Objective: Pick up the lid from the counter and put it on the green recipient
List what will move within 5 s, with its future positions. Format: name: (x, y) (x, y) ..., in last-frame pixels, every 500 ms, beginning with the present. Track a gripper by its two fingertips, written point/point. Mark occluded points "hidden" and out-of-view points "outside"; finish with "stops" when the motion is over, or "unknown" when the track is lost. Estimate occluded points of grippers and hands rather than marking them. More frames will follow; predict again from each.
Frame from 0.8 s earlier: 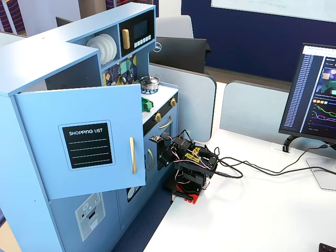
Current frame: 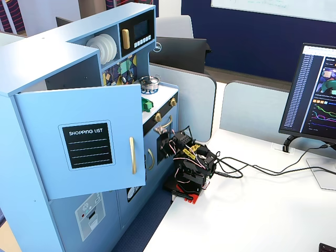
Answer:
black robot gripper: (159, 159)/(160, 157) (148, 123)/(150, 121) (144, 115)/(146, 113) (141, 114)/(145, 112) (139, 112)/(143, 109) (137, 109)/(142, 106) (135, 107)/(140, 103) (133, 105)/(137, 102) (131, 102)/(134, 100) (130, 104)/(132, 102) (129, 105)/(132, 103)

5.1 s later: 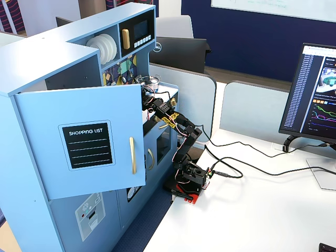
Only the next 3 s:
black robot gripper: (129, 106)/(132, 103) (129, 106)/(133, 103) (129, 106)/(134, 101) (132, 101)/(136, 97) (149, 150)/(151, 148) (156, 170)/(158, 169) (158, 173)/(159, 172)

